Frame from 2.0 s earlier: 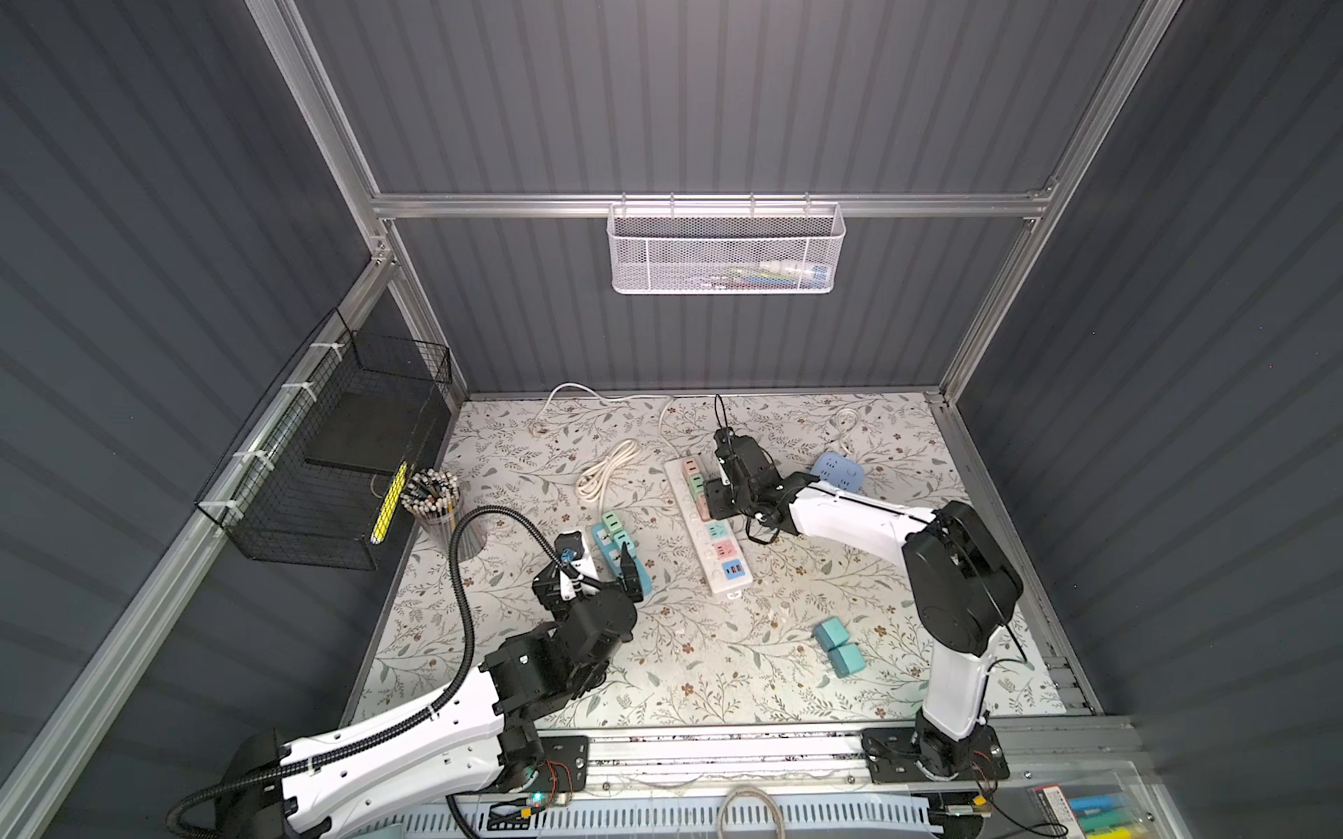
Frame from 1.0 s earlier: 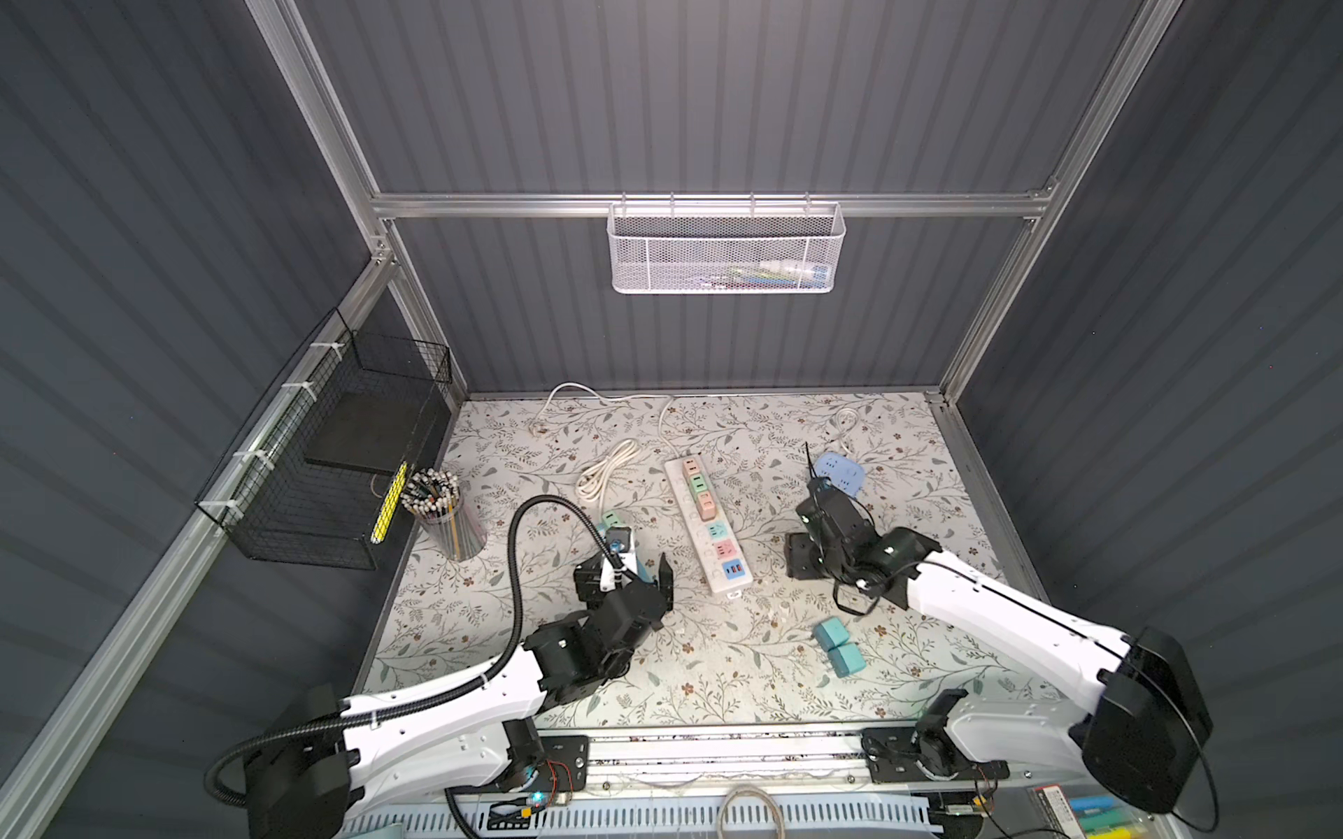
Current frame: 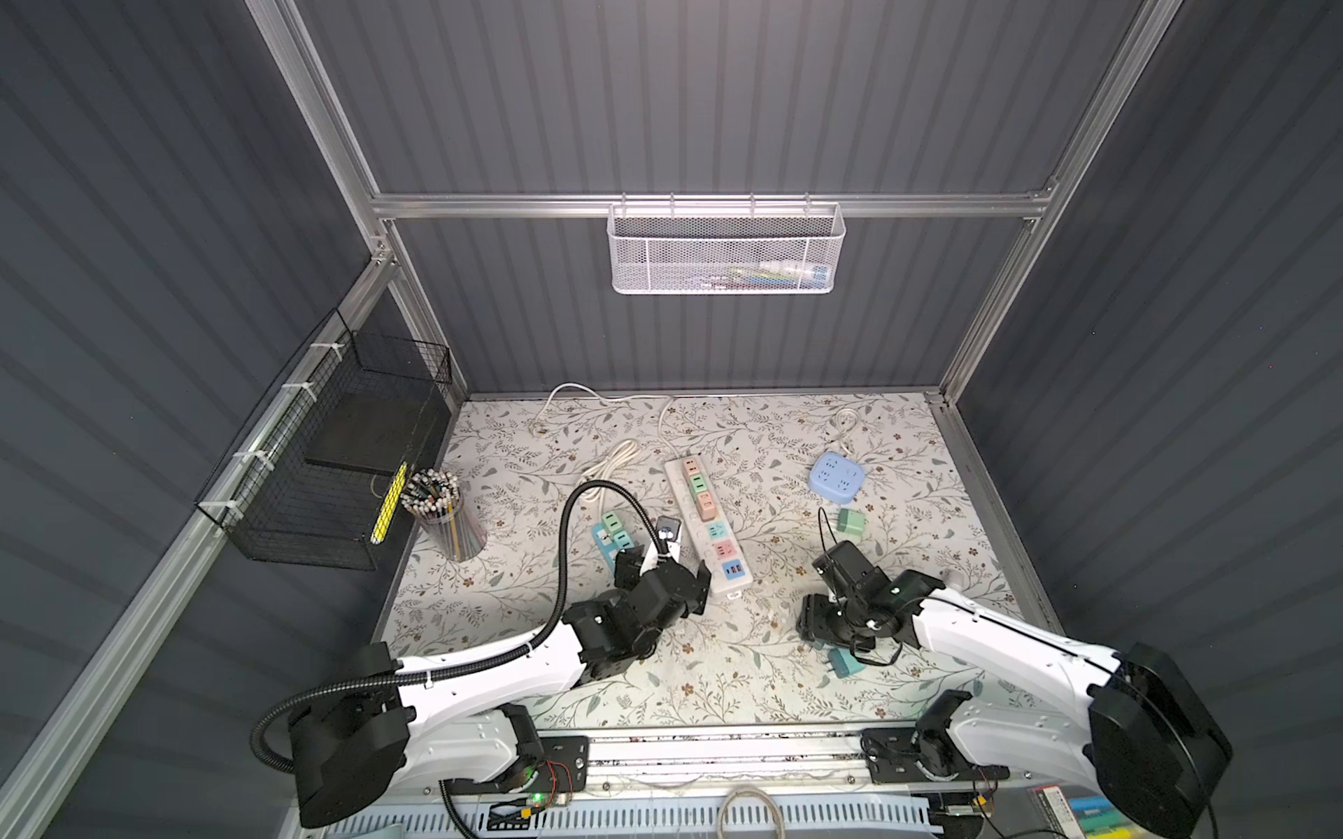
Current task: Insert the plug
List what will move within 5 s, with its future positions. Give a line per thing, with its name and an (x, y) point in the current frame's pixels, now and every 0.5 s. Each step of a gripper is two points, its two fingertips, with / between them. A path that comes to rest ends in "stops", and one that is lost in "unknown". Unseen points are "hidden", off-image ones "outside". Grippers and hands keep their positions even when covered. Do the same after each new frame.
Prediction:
teal plug cube: (816, 629) (778, 628) (766, 627) (764, 627) hidden hidden hidden (723, 592) (711, 579) stops
robot's left gripper: (646, 548)/(702, 563) (642, 548)/(699, 563) (654, 551)/(708, 569) (719, 576)/(757, 604) (739, 616)/(768, 644) (742, 622)/(762, 642) (736, 610)/(753, 628) (702, 591)/(721, 607) (699, 575)/(720, 590) stops
robot's right gripper: (798, 627)/(832, 635) (764, 622)/(797, 631) (750, 610)/(782, 619) (830, 563)/(865, 575) (851, 568)/(885, 583) (846, 568)/(881, 583) (840, 571)/(875, 583) (781, 553)/(806, 553) (715, 566)/(736, 557) (706, 571)/(717, 566) (705, 573)/(715, 568)

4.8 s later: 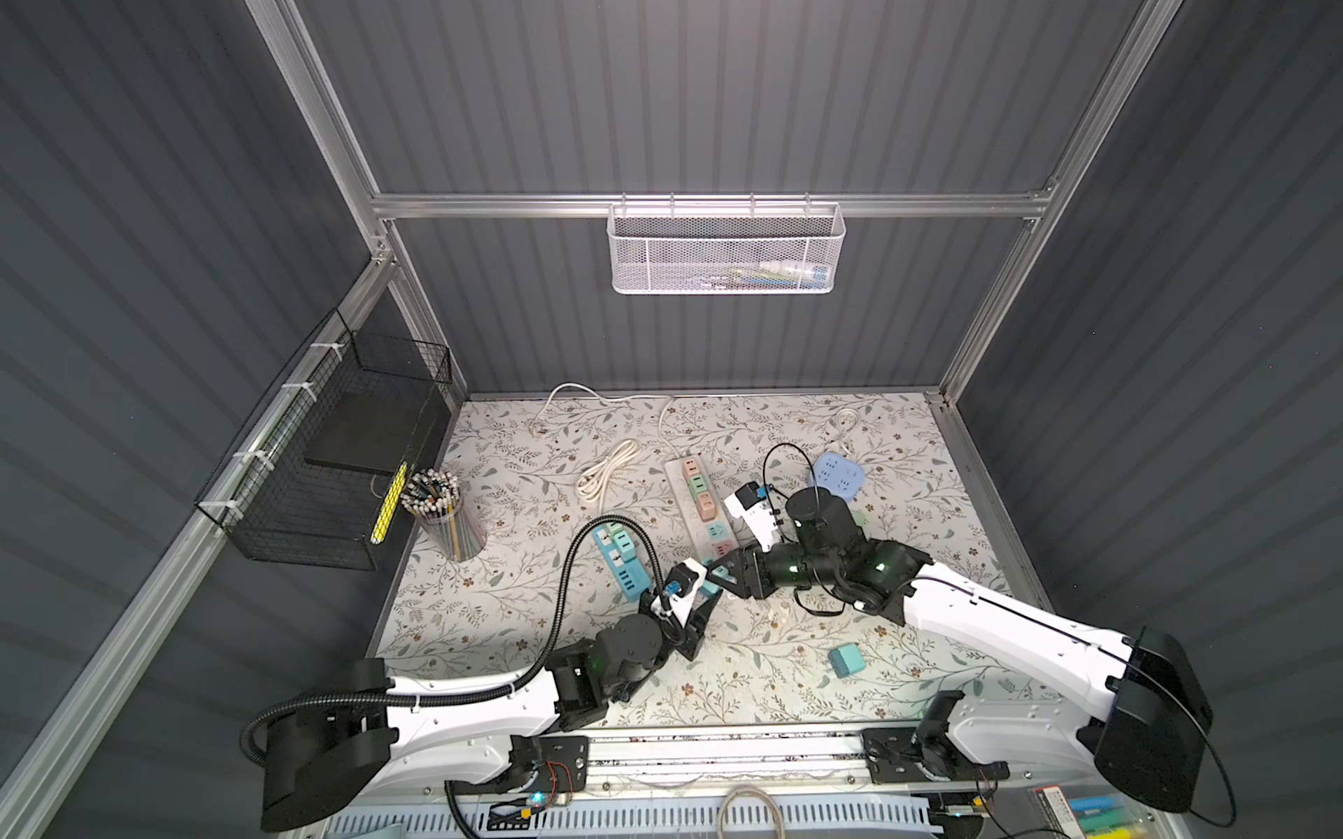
teal plug cube: (709, 583) (709, 585) (711, 554) (713, 522) hidden hidden hidden hidden hidden hidden hidden
robot's left gripper: (700, 575)/(720, 591) (693, 568)/(728, 593) (619, 541)/(675, 547) (598, 543)/(655, 544) stops
robot's right gripper: (703, 574)/(717, 567) (705, 574)/(713, 569) (712, 544)/(723, 539) (706, 518)/(718, 513) (708, 517)/(721, 513) (710, 518)/(723, 515) (710, 521)/(723, 517) (707, 515)/(719, 511) (706, 522)/(719, 518) (705, 523)/(718, 520) (702, 516)/(729, 506)

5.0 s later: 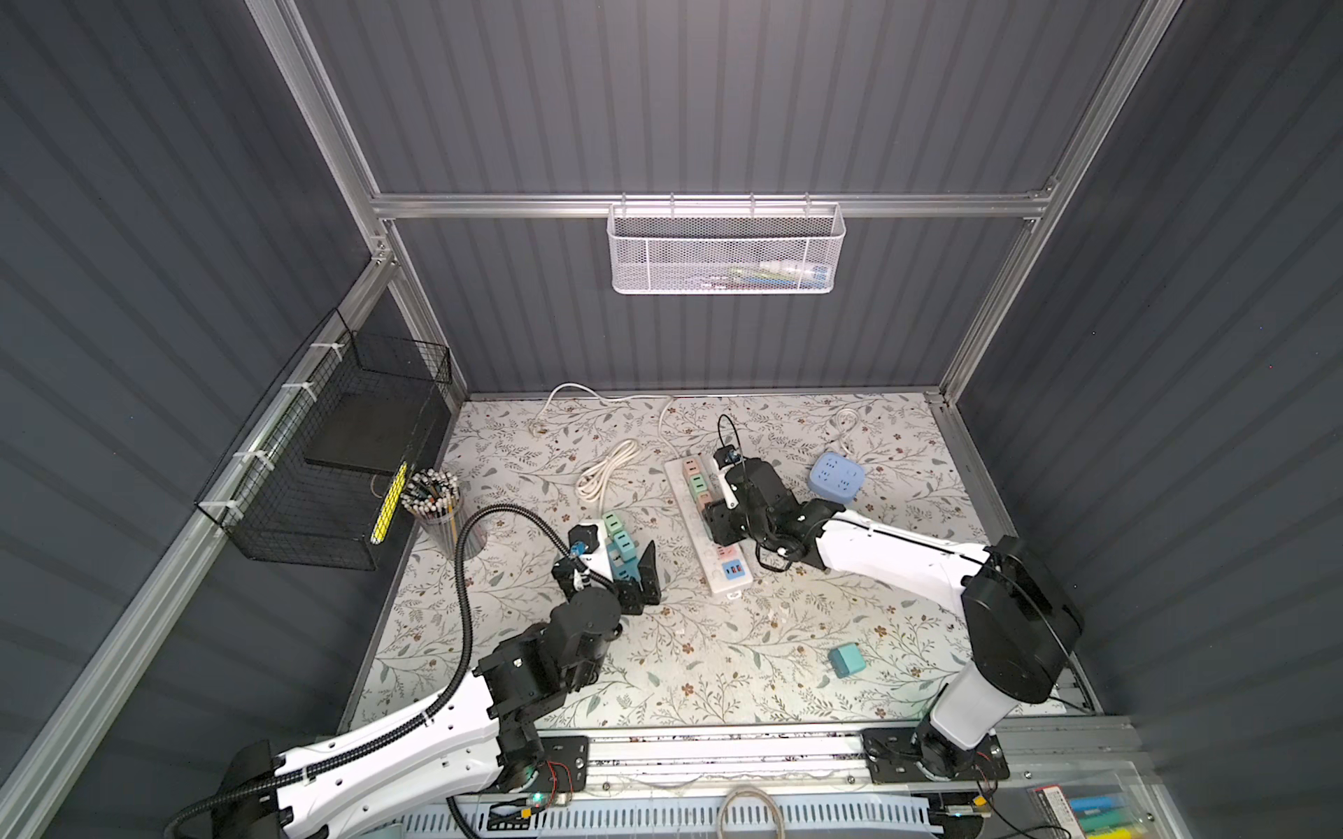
teal plug cube: (846, 659) (846, 659) (846, 659) (846, 659) (842, 661) (831, 659) (814, 640) (797, 620) hidden hidden hidden
robot's left gripper: (593, 543)/(653, 544) (595, 541)/(655, 543) (610, 542)/(669, 548) (646, 540)/(702, 553) (648, 538)/(704, 551) (646, 538)/(702, 551) (639, 538)/(696, 551) (635, 538)/(692, 551) (650, 534)/(707, 549) (699, 546)/(739, 565) (755, 591)/(785, 619)
robot's right gripper: (702, 516)/(729, 506) (714, 517)/(739, 509) (755, 518)/(789, 515) (844, 629)/(882, 646) (825, 646)/(866, 670) (817, 643)/(850, 661) (810, 632)/(833, 643) (778, 599)/(809, 611) (752, 608)/(783, 621) (800, 567)/(838, 576) (842, 560)/(884, 572)

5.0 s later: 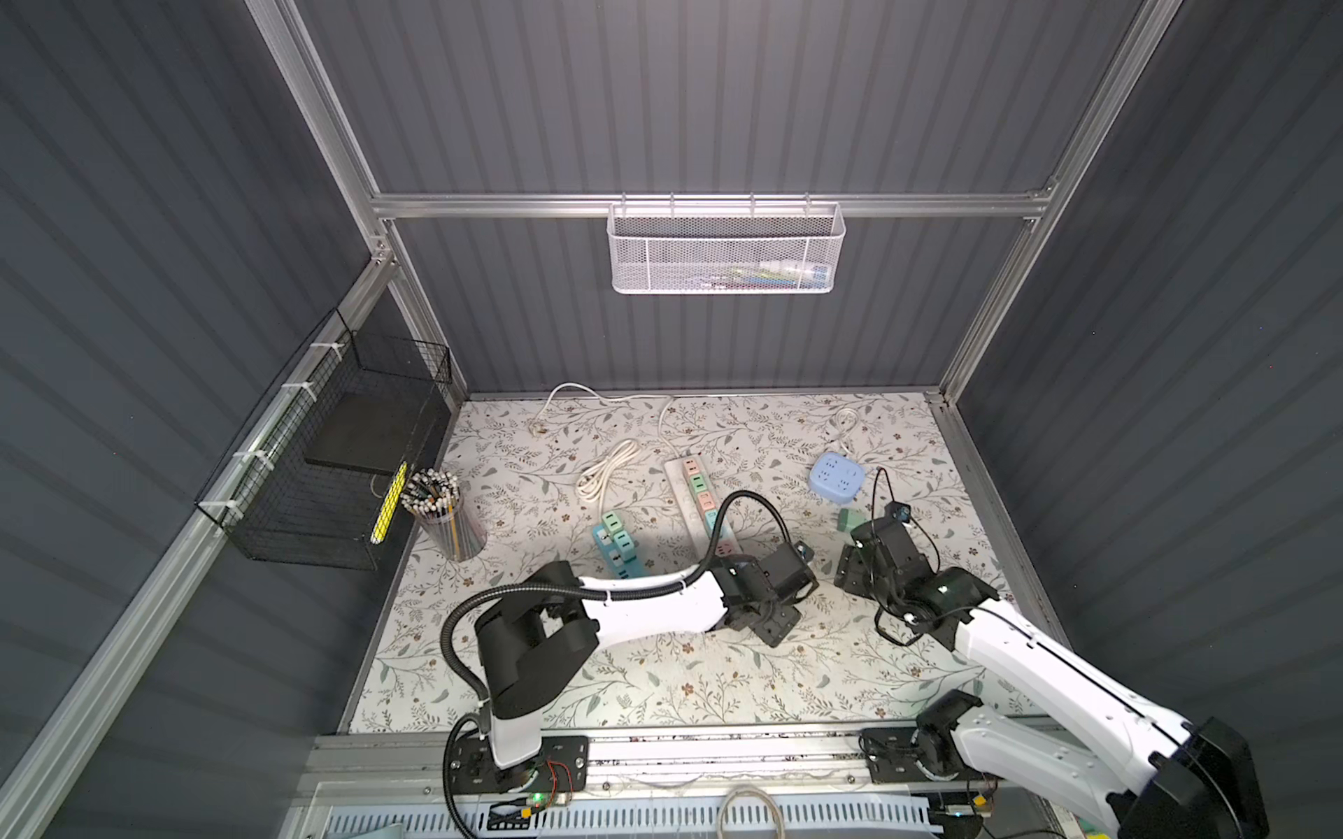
teal plug cube: hidden hidden hidden (753, 583) (737, 566) (737, 566) (737, 564) (743, 535) (741, 539) (728, 547) (728, 547)
robot's left gripper: (755, 591)/(785, 619) (755, 600)/(778, 623) (758, 601)/(775, 618) (739, 577)/(759, 594) (724, 559)/(745, 576) (723, 558)/(744, 574) (722, 556)/(743, 572) (674, 537)/(727, 558) (589, 536)/(649, 529) stops
robot's right gripper: (842, 560)/(884, 572) (847, 566)/(888, 579) (848, 567)/(889, 579) (834, 555)/(864, 562) (755, 541)/(772, 538) (728, 553)/(742, 548) (724, 557)/(734, 554) (739, 530)/(750, 527) (733, 535)/(745, 532) (722, 543)/(735, 540) (717, 535)/(730, 532)

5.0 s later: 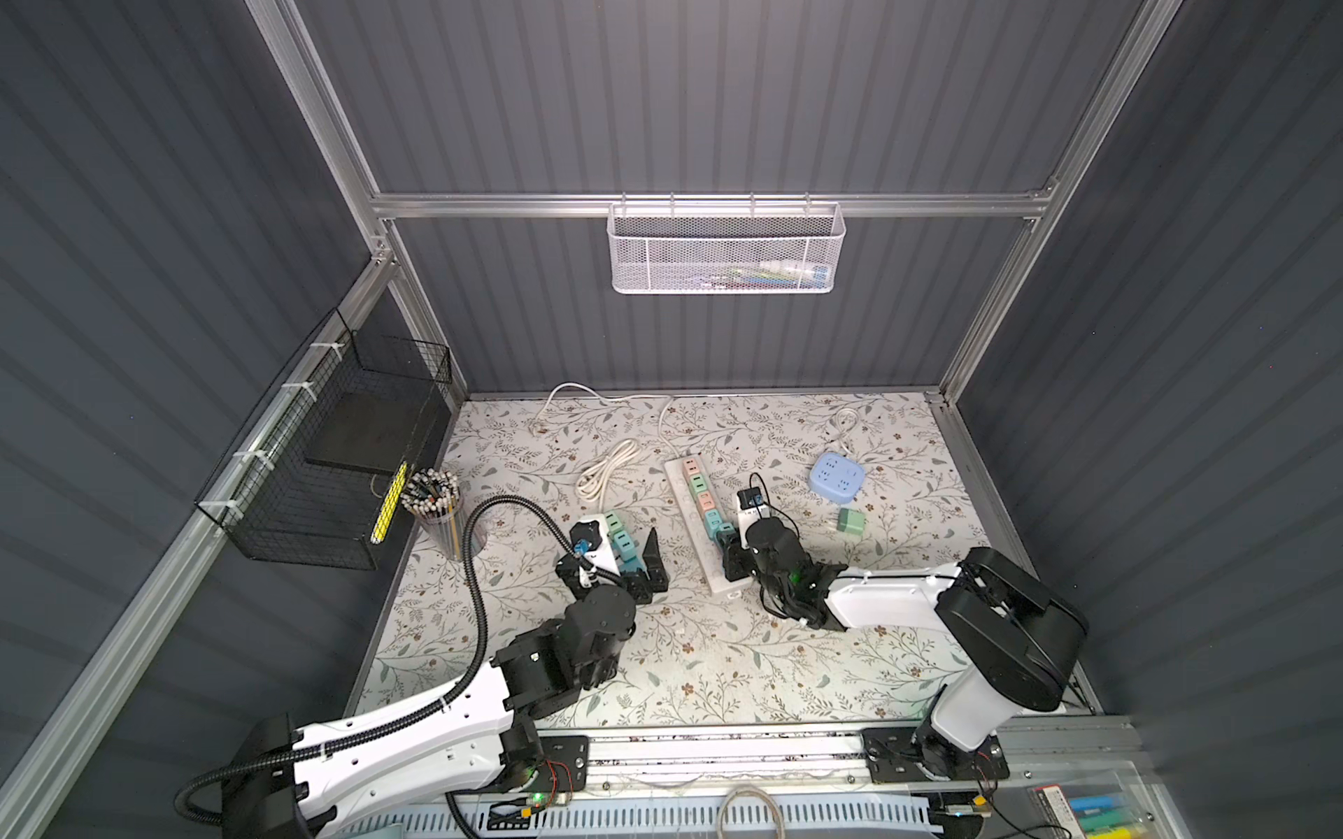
teal plug cube: (713, 524) (713, 524) (713, 524) (699, 512) (682, 503) stops
teal plug cube: (728, 547) hidden hidden hidden hidden (690, 522) stops
white power strip: (707, 524) (707, 524) (707, 524) (692, 514) (676, 503) stops
blue square socket block: (835, 476) (835, 476) (835, 476) (835, 476) (835, 476) (835, 476) (835, 476) (835, 476) (835, 478) (810, 500) (779, 528)
robot's right gripper: (718, 535)/(730, 532) (714, 539)/(728, 534) (713, 542)/(727, 537) (697, 530)/(710, 524) (677, 535)/(701, 522) (691, 499)/(718, 490) (711, 494)/(743, 484) (829, 447)/(876, 458) (818, 453)/(861, 465) (804, 459)/(840, 469) (771, 496)/(805, 506)

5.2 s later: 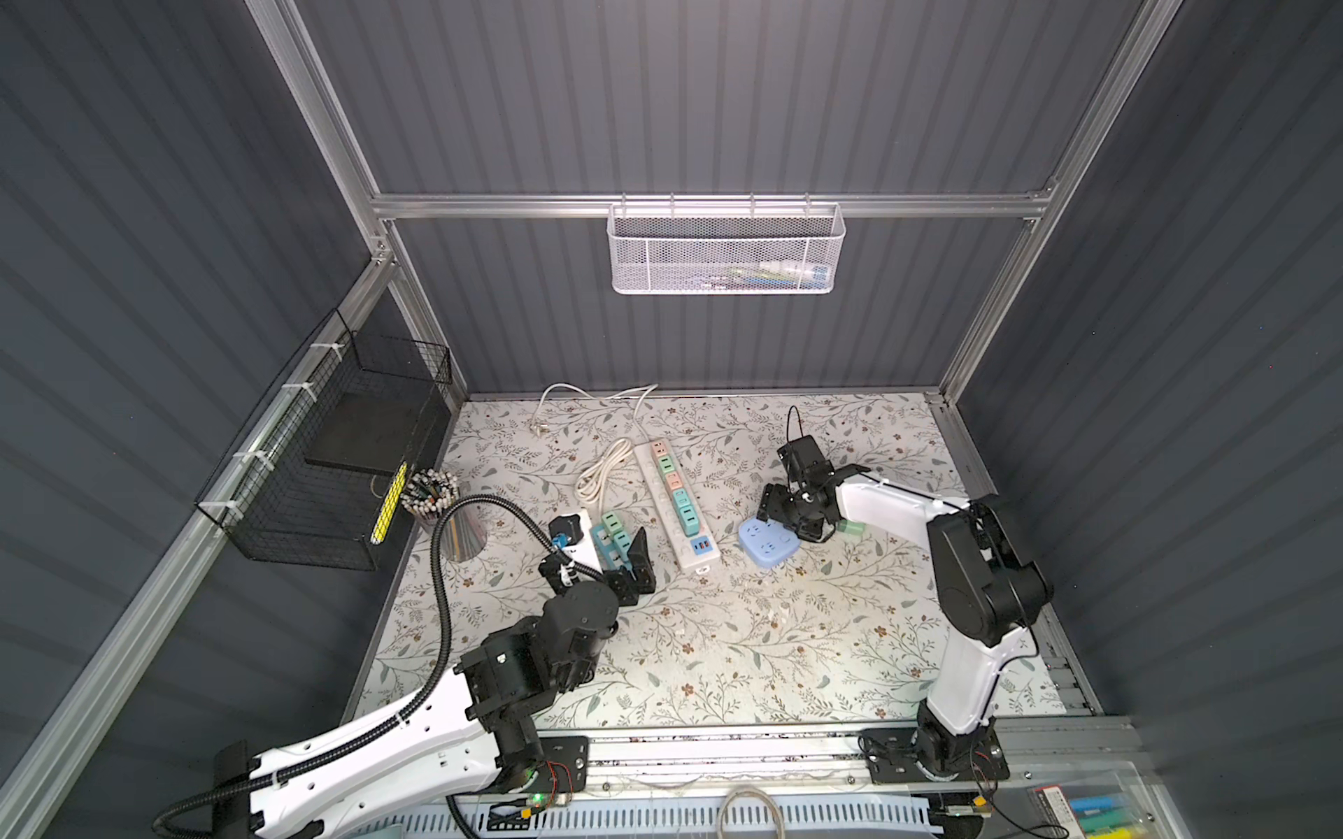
green plug cube: (850, 520) (850, 520) (850, 520) (850, 520) hidden hidden (733, 613) (737, 615) hidden hidden hidden
robot's left gripper: (582, 537)/(643, 531) (587, 543)/(648, 537) (622, 543)/(682, 544) (627, 543)/(686, 545) (616, 542)/(676, 543) (617, 548)/(676, 553) (649, 548)/(701, 565) (706, 576)/(737, 607) (719, 598)/(743, 630) (727, 598)/(742, 616) (725, 571)/(743, 589)
robot's right gripper: (759, 513)/(794, 526) (802, 483)/(841, 499) (836, 504)/(867, 514) (841, 523)/(863, 530) (780, 545)/(803, 544) (728, 615)/(749, 606) (731, 603)/(762, 588) (804, 565)/(846, 563) (807, 558)/(846, 562) (804, 559)/(842, 563) (800, 557)/(832, 559)

